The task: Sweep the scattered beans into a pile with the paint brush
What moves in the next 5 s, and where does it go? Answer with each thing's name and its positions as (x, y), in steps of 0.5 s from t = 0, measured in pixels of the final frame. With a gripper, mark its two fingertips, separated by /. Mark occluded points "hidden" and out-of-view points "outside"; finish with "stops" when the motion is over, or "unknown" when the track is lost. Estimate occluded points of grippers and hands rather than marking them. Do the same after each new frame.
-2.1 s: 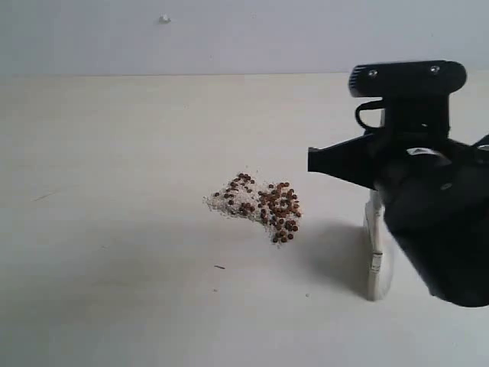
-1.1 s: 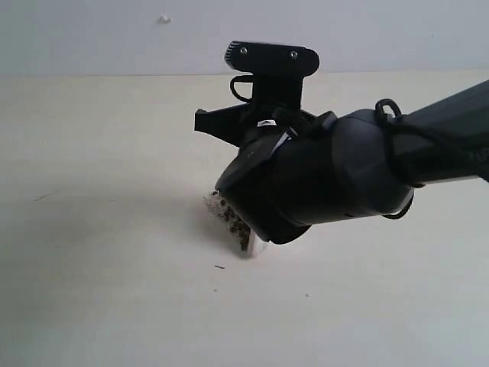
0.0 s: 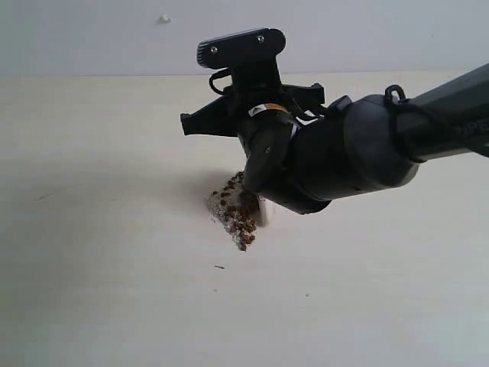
white paint brush: (258, 173) (276, 141) (270, 137) (249, 152) (228, 167) (224, 153) (256, 150) (281, 159) (282, 165) (349, 138) (428, 107)
robot's right gripper: (234, 90)/(243, 88) (234, 59)/(244, 56) (196, 35)/(204, 28) (198, 95)/(204, 88) (168, 125)/(174, 118) (159, 114)/(166, 106) (187, 53)/(196, 46) (247, 106)/(256, 103) (262, 96)/(271, 95) (316, 42)/(327, 38) (361, 29)/(370, 21)

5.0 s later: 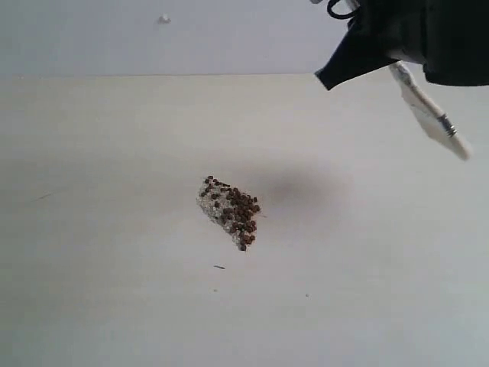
white paint brush: (428, 107) (466, 103) (361, 86) (299, 139) (317, 248) (343, 264) (345, 245) stops
robot's right gripper: (361, 29)/(370, 21) (378, 55)/(384, 47) (379, 27)/(388, 21) outside (302, 183)/(311, 185) (312, 186)/(319, 188) (301, 180)/(308, 182) (338, 133)/(352, 136) outside outside outside

